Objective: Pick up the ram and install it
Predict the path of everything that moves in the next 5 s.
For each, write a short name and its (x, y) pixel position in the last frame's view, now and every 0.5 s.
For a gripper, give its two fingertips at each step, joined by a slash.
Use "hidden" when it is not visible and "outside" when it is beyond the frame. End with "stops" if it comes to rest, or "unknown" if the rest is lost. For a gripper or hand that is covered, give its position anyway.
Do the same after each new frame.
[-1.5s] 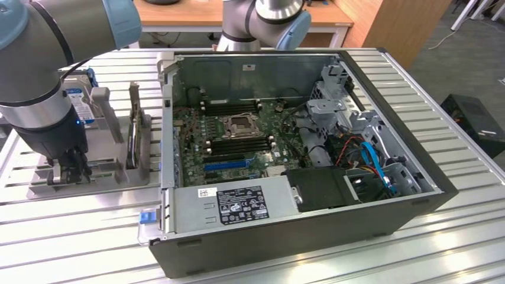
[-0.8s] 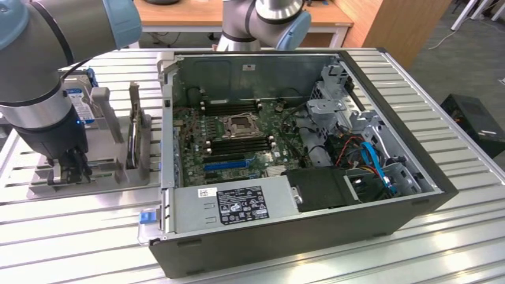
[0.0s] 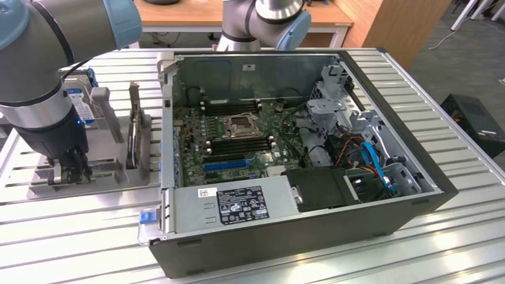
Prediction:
green RAM stick: (73, 180) (73, 180) (73, 180) (73, 180) (73, 180) (72, 179) (70, 177) (68, 174) (65, 172) (63, 169) (59, 164)
black robot gripper: (85, 182)/(88, 174) (86, 181)/(88, 175) (86, 180)/(88, 176) (87, 179)/(88, 177) (87, 179)/(88, 177) (85, 178)/(86, 176) (83, 177)/(84, 174) (81, 174)/(82, 171) (78, 171)/(79, 168) (76, 168)/(77, 165) (73, 163)/(73, 160)

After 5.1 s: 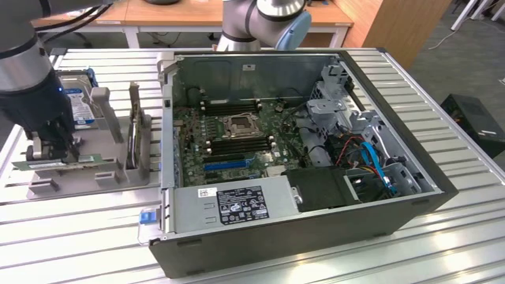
green RAM stick: (58, 163) (54, 158) (50, 152) (45, 146) (41, 140) (37, 134) (33, 129) (29, 123) (24, 118) (20, 112) (17, 108)
black robot gripper: (72, 163)/(73, 159) (68, 157)/(69, 154) (63, 151)/(64, 148) (58, 144)/(59, 141) (54, 139)/(55, 136) (51, 133)/(51, 130) (47, 128)/(47, 125) (43, 122)/(43, 119) (39, 117)/(39, 114) (35, 111)/(36, 108) (32, 107)/(33, 104)

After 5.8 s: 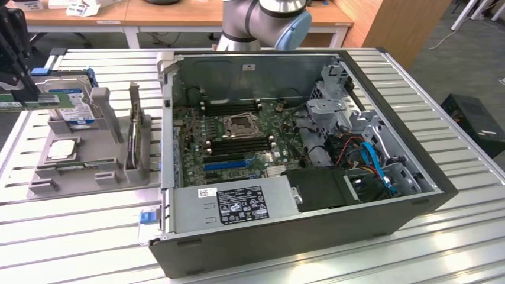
green RAM stick: (13, 102) (15, 102) (19, 101) (24, 101) (30, 101) (35, 101) (40, 101) (46, 100) (51, 100) (56, 100) (62, 99)
black robot gripper: (28, 101)/(28, 98) (29, 101)/(30, 98) (33, 101)/(34, 97) (38, 100)/(39, 97) (44, 100)/(45, 97) (51, 100)/(51, 97) (57, 100)/(57, 97) (63, 99)/(63, 96) (68, 99)/(69, 96) (74, 99)/(74, 96) (79, 99)/(80, 95)

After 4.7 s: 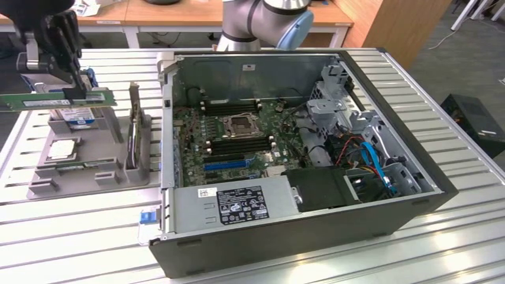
green RAM stick: (58, 99) (64, 99) (70, 99) (77, 99) (82, 98) (87, 98) (92, 98) (98, 98) (104, 98) (110, 97) (117, 97)
black robot gripper: (76, 99)/(77, 95) (81, 99)/(82, 95) (86, 98)/(87, 95) (92, 98)/(93, 95) (98, 98)/(99, 94) (104, 97)/(105, 94) (110, 97)/(110, 94) (116, 97)/(116, 94) (121, 96)/(122, 93) (127, 96)/(128, 93) (133, 96)/(134, 93)

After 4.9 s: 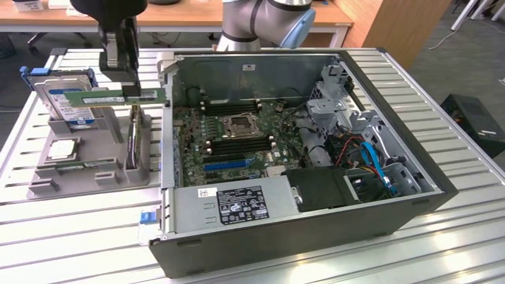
green RAM stick: (115, 97) (122, 97) (130, 96) (136, 96) (143, 96) (149, 96) (155, 96) (162, 95) (168, 95) (174, 94) (178, 94)
black robot gripper: (132, 96)/(133, 93) (139, 96)/(139, 93) (145, 96)/(146, 92) (152, 95)/(153, 92) (158, 95)/(159, 92) (165, 95)/(166, 92) (171, 95)/(172, 92) (178, 94)/(178, 91) (185, 94)/(185, 91) (191, 93)/(191, 90) (195, 93)/(195, 90)

